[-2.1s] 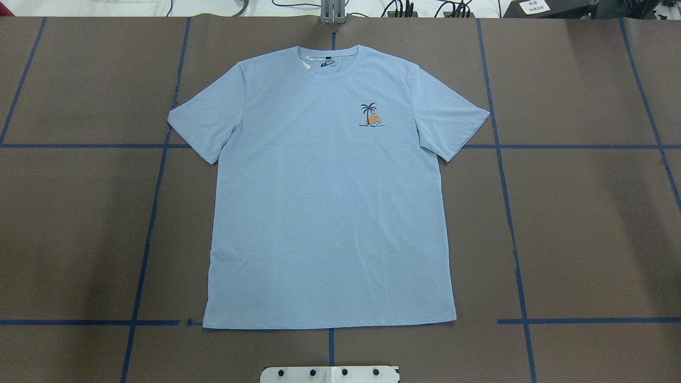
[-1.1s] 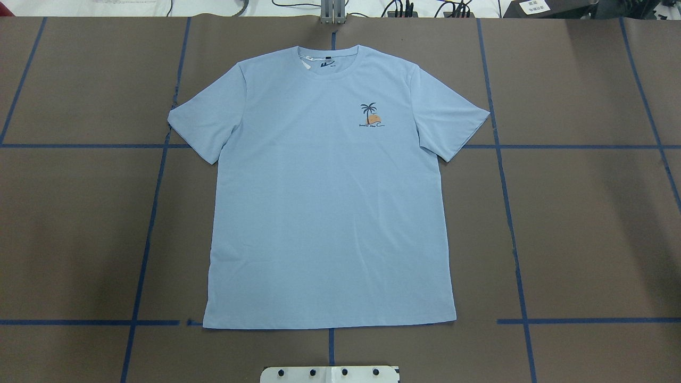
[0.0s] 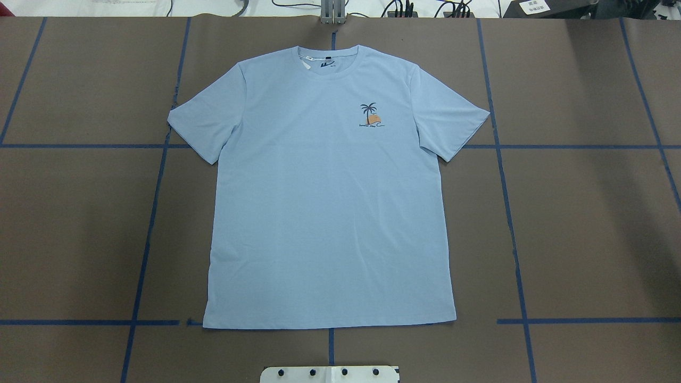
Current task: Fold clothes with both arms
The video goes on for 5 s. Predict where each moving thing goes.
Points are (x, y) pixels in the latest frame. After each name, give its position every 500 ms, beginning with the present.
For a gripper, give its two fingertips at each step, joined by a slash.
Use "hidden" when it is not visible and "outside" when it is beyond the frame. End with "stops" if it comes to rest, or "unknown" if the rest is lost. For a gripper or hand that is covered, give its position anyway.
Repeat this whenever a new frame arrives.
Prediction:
robot's right gripper: (654, 98)/outside (548, 73)/(582, 70) (494, 90)/(521, 90) (473, 105)/(496, 104) (474, 108)/(493, 107) (475, 112)/(492, 111) (478, 113)/(486, 112) (464, 104)/(464, 104) (415, 106)/(415, 106) (392, 107)/(392, 107) (386, 104)/(386, 104)

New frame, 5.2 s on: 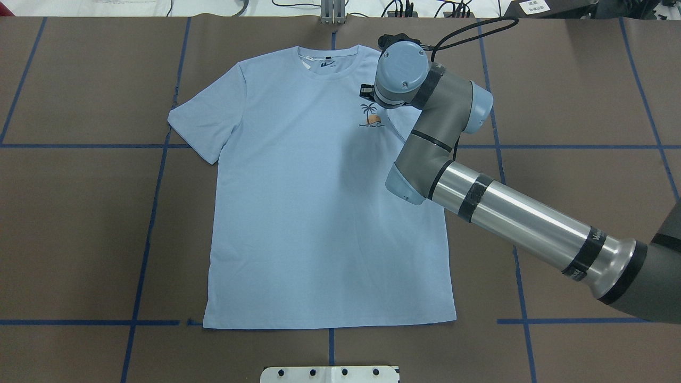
robot's left gripper: outside outside outside (47, 89)/(83, 91) (128, 104)/(150, 101) (160, 110)/(180, 106) (166, 116)/(184, 114) (174, 119)/(183, 117) (193, 109)/(193, 109) (243, 110)/(243, 110) (265, 112)/(266, 111)
robot's right gripper: (384, 102)/(385, 102) (370, 98)/(381, 99) (369, 77)/(405, 79) (440, 51)/(479, 49) (474, 48)/(513, 44) (477, 50)/(516, 46) (477, 50)/(516, 46) (478, 50)/(517, 47) stops

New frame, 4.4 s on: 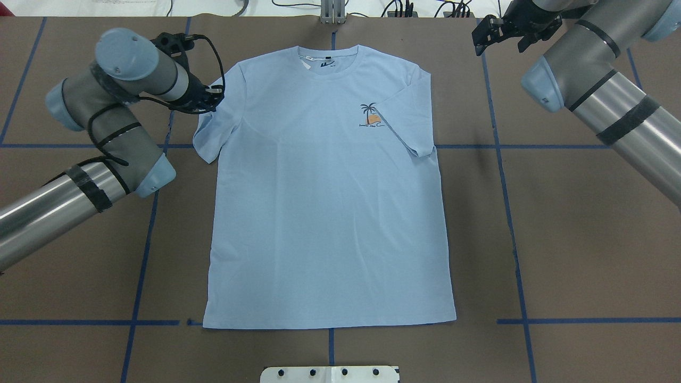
robot's left gripper: (230, 109)/(231, 109) (264, 112)/(264, 112) (265, 112)/(269, 111) (243, 118)/(276, 112) (217, 165)/(254, 160) (188, 247)/(226, 240) (196, 306)/(227, 296) (199, 316)/(225, 309) (201, 319)/(224, 312) (203, 320)/(223, 314) (216, 318)/(217, 318)
robot's right gripper: (478, 52)/(517, 49) (477, 55)/(516, 51) (473, 59)/(512, 55) (450, 90)/(489, 89) (434, 176)/(476, 182) (429, 257)/(471, 267) (435, 281)/(474, 291) (435, 283)/(474, 293) stops

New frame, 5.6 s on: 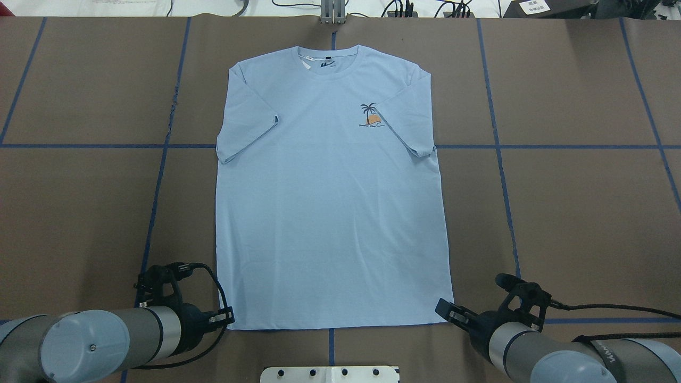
light blue T-shirt: (332, 191) (334, 191) (334, 191) (334, 191) (336, 213) (327, 244) (320, 219) (315, 185) (315, 181) (314, 178) (314, 174)
robot's left gripper: (230, 318)/(230, 317) (232, 318)/(233, 318) (234, 318)/(234, 318) (234, 318)/(235, 318) (230, 341)/(230, 341) (196, 355)/(197, 355) (198, 223)/(198, 223) (191, 154)/(192, 154) (202, 134)/(202, 134) stops
robot's right gripper: (442, 307)/(472, 321) (442, 310)/(470, 323) (445, 312)/(461, 320) (450, 314)/(452, 316) (464, 314)/(465, 314) (475, 299)/(475, 299) (440, 202)/(441, 202) (422, 140)/(422, 140) (407, 128)/(407, 128) (412, 116)/(412, 116) (418, 109)/(418, 109)

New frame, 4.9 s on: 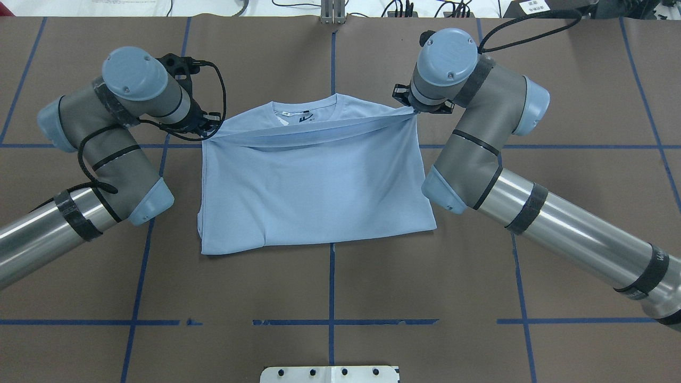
robot's left gripper: (204, 133)/(205, 133) (204, 131)/(205, 131) (195, 125)/(208, 125) (174, 138)/(212, 139) (170, 210)/(208, 208) (194, 237)/(211, 236) (199, 245)/(214, 244) stops
robot's right gripper: (417, 109)/(417, 109) (419, 116)/(420, 116) (413, 120)/(422, 122) (406, 108)/(440, 112) stops

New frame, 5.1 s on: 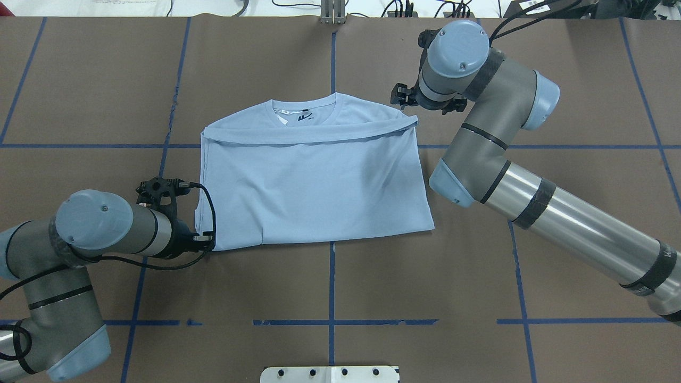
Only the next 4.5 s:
light blue T-shirt: (313, 173) (312, 173) (303, 168) (271, 156) (246, 145) (240, 139) stops
robot's left gripper: (199, 247)/(211, 246) (204, 246)/(204, 246) (177, 211)/(178, 211) (139, 130)/(139, 130) (144, 74)/(145, 74) (128, 60)/(147, 65) (106, 57)/(141, 69) stops
robot's right gripper: (403, 106)/(441, 110) (403, 106)/(441, 110) (402, 105)/(440, 110) (400, 105)/(438, 109) (395, 106)/(434, 111) (369, 112)/(407, 120) (322, 127)/(358, 137) (318, 147)/(344, 154) (318, 161)/(341, 166) (322, 166)/(339, 170)

